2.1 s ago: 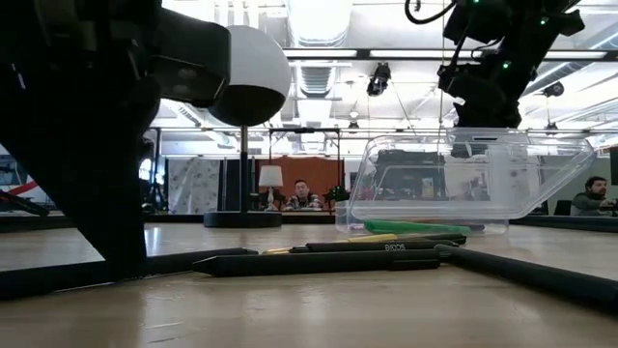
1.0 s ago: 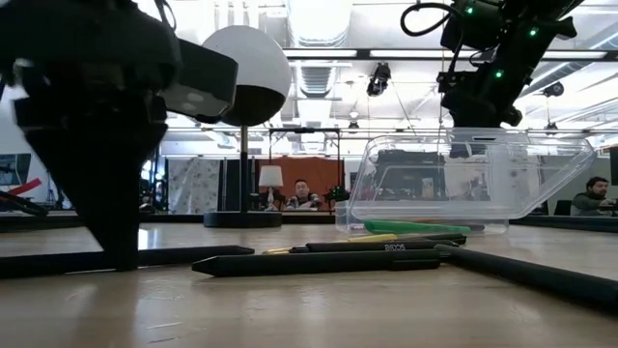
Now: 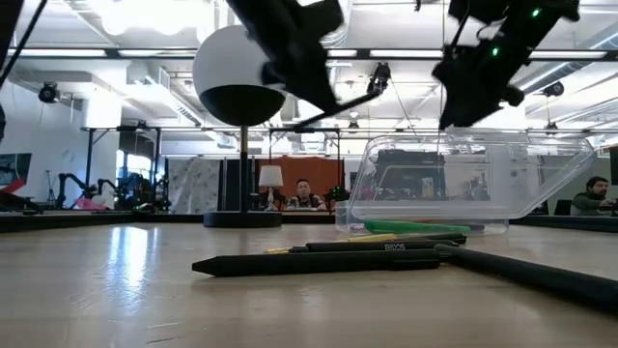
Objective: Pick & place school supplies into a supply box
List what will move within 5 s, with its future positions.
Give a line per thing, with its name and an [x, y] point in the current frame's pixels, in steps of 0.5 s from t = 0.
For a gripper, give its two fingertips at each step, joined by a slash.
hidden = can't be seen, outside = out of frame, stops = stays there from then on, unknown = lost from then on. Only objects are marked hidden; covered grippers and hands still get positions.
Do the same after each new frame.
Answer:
clear plastic supply box: [462, 184] [462, 184] [462, 184] [462, 184] [462, 184] [462, 184] [404, 181] [341, 184] [340, 202] [338, 195] [336, 189]
black pen: [335, 110] [394, 172] [410, 223] [410, 224] [410, 224] [410, 224] [378, 224] [321, 223] [309, 225] stops
green marker: [416, 228] [416, 228] [416, 228] [416, 228] [416, 228] [416, 228] [382, 228] [320, 228] [303, 229] stops
red pen: [435, 225] [435, 225] [435, 225] [435, 225] [435, 225] [435, 225] [411, 225] [352, 225] [338, 226] stops
robot's left gripper: [339, 116]/[339, 115] [412, 169]/[413, 169] [404, 187]/[413, 185] [348, 129]/[354, 122] [278, 152]/[286, 140] [267, 160]/[276, 147] [242, 172]/[250, 161] [221, 166]/[229, 152] [215, 169]/[223, 156] [213, 167]/[221, 153] [203, 145]/[210, 128]
robot's right gripper: [442, 131]/[455, 132] [451, 94]/[465, 99] [452, 105]/[465, 108] [462, 123]/[473, 125] [533, 157]/[549, 161] [528, 202]/[547, 207] [469, 199]/[488, 214] [378, 176]/[394, 193] [435, 149]/[439, 156] [530, 183]/[497, 186] [484, 240]/[458, 236]

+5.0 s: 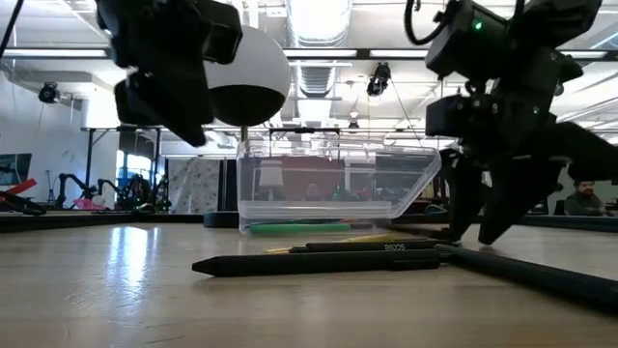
clear plastic supply box: [336, 189] [336, 189] [336, 189] [336, 188] [334, 186] [314, 170] [300, 174] [284, 184] [267, 190] stops
black pen: [311, 223] [311, 223] [311, 223] [312, 223] [315, 223] [327, 222] [318, 224] [309, 224] [302, 224] stops
red pen: [340, 224] [340, 224] [340, 224] [343, 224] [347, 224] [365, 226] [361, 228] [348, 229] [339, 230] stops
black pen: [417, 231] [427, 241] stops
robot's left gripper: [201, 144]/[207, 126] [186, 137]/[193, 117] [224, 108]/[238, 79] [262, 156]/[282, 133] [251, 192]/[270, 175] [232, 182]/[250, 169] [160, 187]/[174, 183] [141, 182]/[154, 183] [128, 147]/[140, 144] [130, 112]/[140, 99] [46, 106]/[49, 85]
robot's right gripper: [482, 242]/[457, 237] [447, 191]/[437, 185] [402, 193]/[409, 195] [352, 201]/[358, 204] [365, 215]/[369, 216] [393, 217]/[395, 218] [392, 213]/[393, 216] [373, 211]/[374, 214] [404, 194]/[401, 195] [479, 205]/[450, 206] [469, 182]/[439, 191]

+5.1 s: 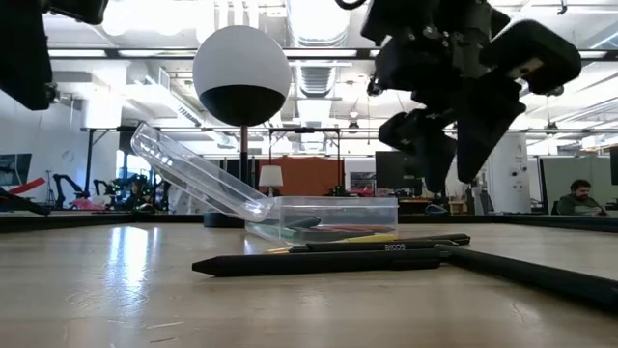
red pen: [339, 230] [339, 230] [337, 231] [324, 231] stops
black pen: [427, 241] [427, 241] [427, 241] [427, 241] [427, 241] [427, 241] [424, 240] [418, 239] [441, 224] [456, 234] [461, 239]
yellow highlighter: [331, 245] [331, 245] [331, 245] [331, 245] [331, 245] [331, 245] [329, 245] [322, 245] [316, 246] stops
robot's left gripper: [38, 105]/[40, 82] [17, 110]/[16, 80] [10, 107]/[7, 76] [11, 110]/[8, 81] [21, 110]/[20, 82] [22, 111]/[21, 82] [23, 111]/[22, 82] [40, 115]/[42, 89] [65, 120]/[71, 96] [100, 128]/[111, 107] [109, 130]/[121, 110]
robot's right gripper: [464, 180]/[437, 190] [382, 200]/[381, 201] [329, 229]/[329, 229] [271, 178]/[271, 178] [389, 172]/[387, 172] [465, 227]/[437, 223] [463, 253]/[442, 247] [451, 256]/[446, 254] [477, 214]/[473, 214] [471, 179]/[470, 179] [495, 215]/[490, 214]

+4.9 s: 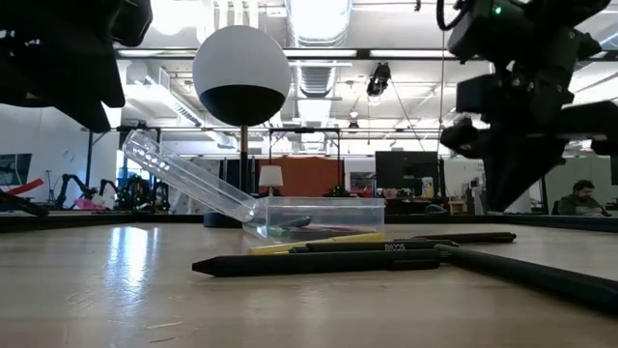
black pen: [461, 239] [461, 239] [461, 239] [442, 218] [410, 182] [378, 147] [347, 174] [317, 217] [311, 225] stops
robot's left gripper: [106, 129]/[117, 109] [106, 129]/[118, 109] [105, 129]/[118, 109] [105, 130]/[117, 109] [105, 130]/[117, 109] [106, 130]/[117, 109] [108, 124]/[119, 103] [138, 97]/[145, 68] [236, 171]/[243, 154] [254, 232]/[265, 239] [249, 291]/[253, 298]
robot's right gripper: [495, 210]/[493, 210] [491, 210]/[464, 205] [500, 255]/[473, 248] [484, 254]/[482, 254] [489, 215]/[488, 215] [394, 138]/[395, 140] [323, 159]/[328, 172] [401, 161]/[396, 175] [492, 174]/[472, 177] [519, 184]/[493, 185] [571, 187]/[527, 186]

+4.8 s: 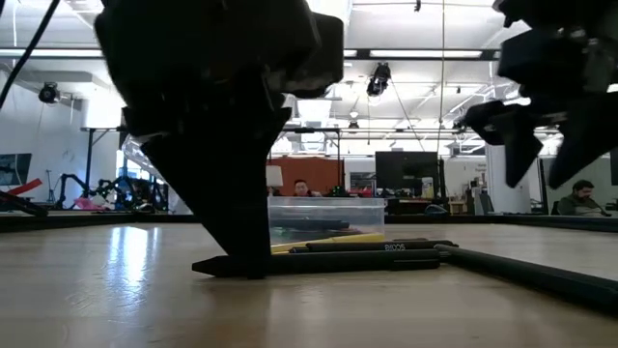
black pen: [322, 262] [329, 267] [332, 175] [322, 142] [312, 208] [323, 226] stops
black pen: [536, 276] [536, 276] [536, 276] [536, 276] [536, 276] [530, 278] [517, 284] [518, 285] [479, 274] [387, 207] [314, 176]
robot's left gripper: [246, 273]/[254, 285] [254, 291]/[255, 292] [316, 100]/[318, 98] [324, 149]/[325, 148] [299, 169]/[312, 162] [290, 88]/[302, 82] [315, 8]/outside [309, 14]/[320, 5] [308, 11]/[319, 2] [279, 58]/[292, 52] [281, 70]/[296, 58]
robot's right gripper: [546, 187]/[511, 186] [556, 183]/[509, 180] [549, 190]/[503, 186] [549, 175]/[500, 164] [527, 210]/[469, 192] [528, 245]/[474, 226] [488, 235]/[449, 226] [504, 295]/[434, 279] [478, 302]/[472, 301] [386, 166]/[384, 165] [310, 163]/[311, 165]

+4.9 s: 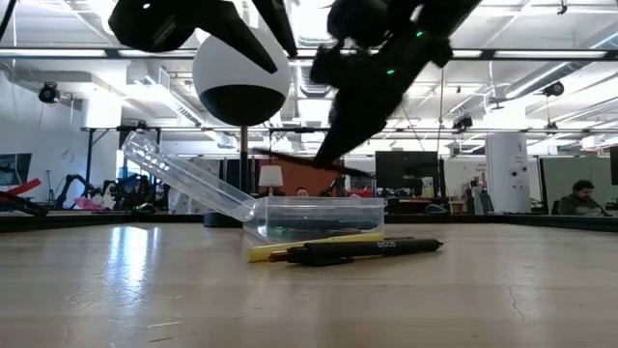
black pen: [313, 163] [319, 224] stops
yellow highlighter: [316, 246] [316, 246] [316, 246] [316, 246] [316, 246] [316, 246] [318, 247] [320, 238] [328, 188] [333, 159] [313, 189]
black pen with white logo: [364, 250] [364, 250] [364, 250] [364, 250] [364, 250] [379, 253] [403, 257] [422, 261] stops
brown pen: [342, 250] [342, 250] [342, 250] [342, 250] [342, 250] [345, 251] [351, 253] [356, 254] stops
robot's left gripper: [280, 69]/[295, 57] [255, 104]/[270, 94] [281, 124]/[296, 113] [279, 186]/[306, 177] [278, 224]/[300, 224] [298, 253]/[323, 252] [290, 266]/[305, 267] [297, 263]/[300, 263] [348, 141]/[350, 140] [331, 162]/[332, 162] [309, 198]/[312, 197]
robot's right gripper: [319, 162]/[318, 163] [314, 179]/[319, 183] [324, 173]/[332, 178] [331, 154]/[341, 156] [335, 116]/[346, 117] [340, 113]/[351, 114] [352, 132]/[360, 129] [351, 131]/[358, 127] [357, 90]/[368, 90] [364, 83]/[376, 84] [373, 90]/[386, 87]

